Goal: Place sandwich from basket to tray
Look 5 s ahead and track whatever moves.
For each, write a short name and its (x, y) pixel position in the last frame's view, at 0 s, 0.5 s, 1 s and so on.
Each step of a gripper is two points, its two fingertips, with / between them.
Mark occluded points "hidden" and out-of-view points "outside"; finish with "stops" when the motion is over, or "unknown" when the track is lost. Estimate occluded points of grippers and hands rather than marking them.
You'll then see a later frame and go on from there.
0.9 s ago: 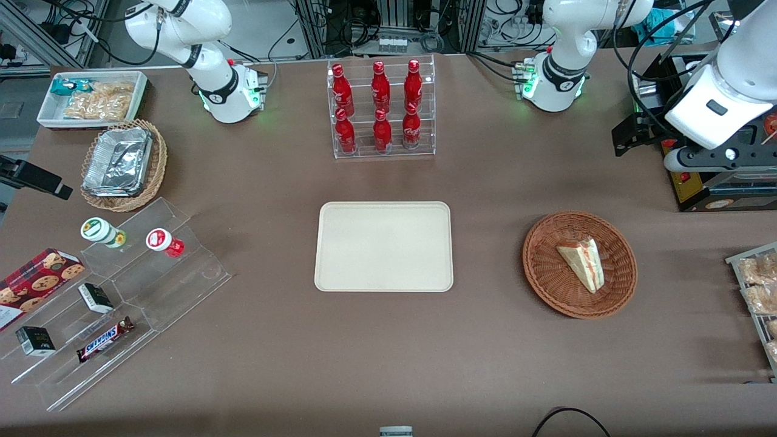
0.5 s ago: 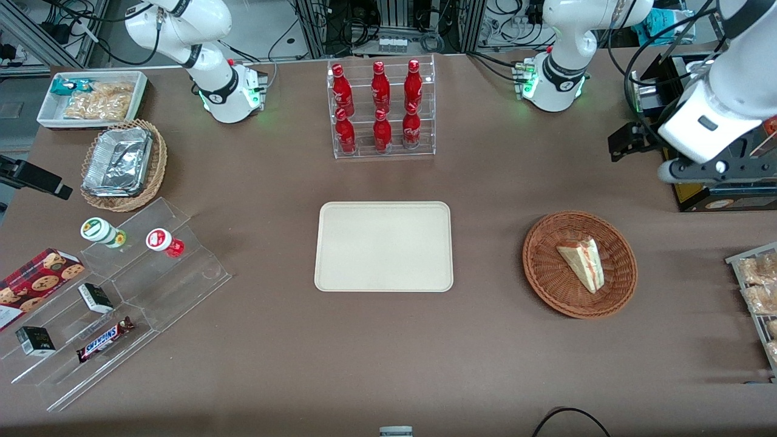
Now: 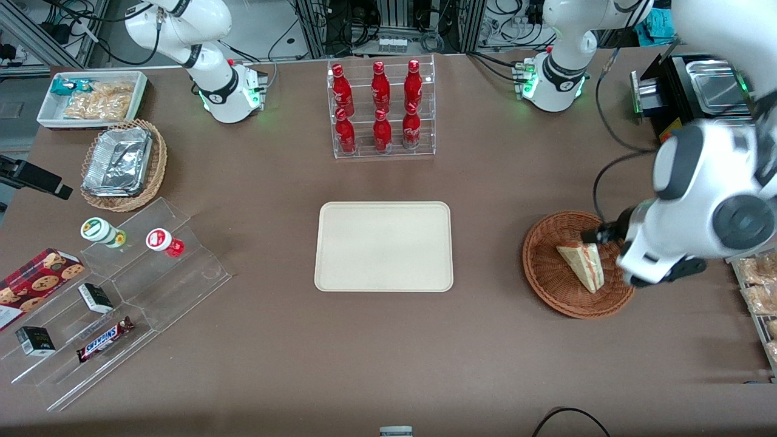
wrapped triangular sandwich: (584, 262) (584, 262) (584, 262) (582, 261) hidden hidden hidden hidden hidden (390, 245) (390, 245)
gripper: (588, 233)/(629, 222) (575, 264)/(607, 249) (576, 270)/(605, 254) (576, 266)/(589, 259) (566, 255)/(573, 254) (436, 233)/(442, 234) (392, 241)/(397, 241) (381, 245)/(404, 245) (435, 251)/(473, 246) (583, 235)/(631, 237) (617, 204)/(671, 209)

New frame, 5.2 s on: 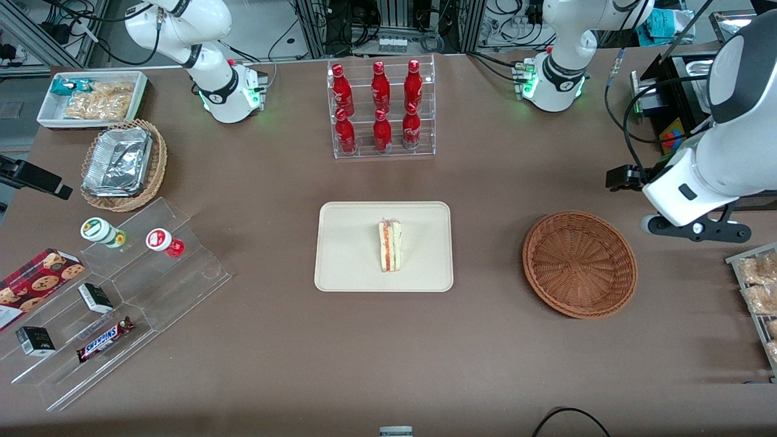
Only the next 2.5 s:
gripper: (614, 187)/(667, 191) (619, 174)/(670, 173) (620, 166)/(672, 165) stops

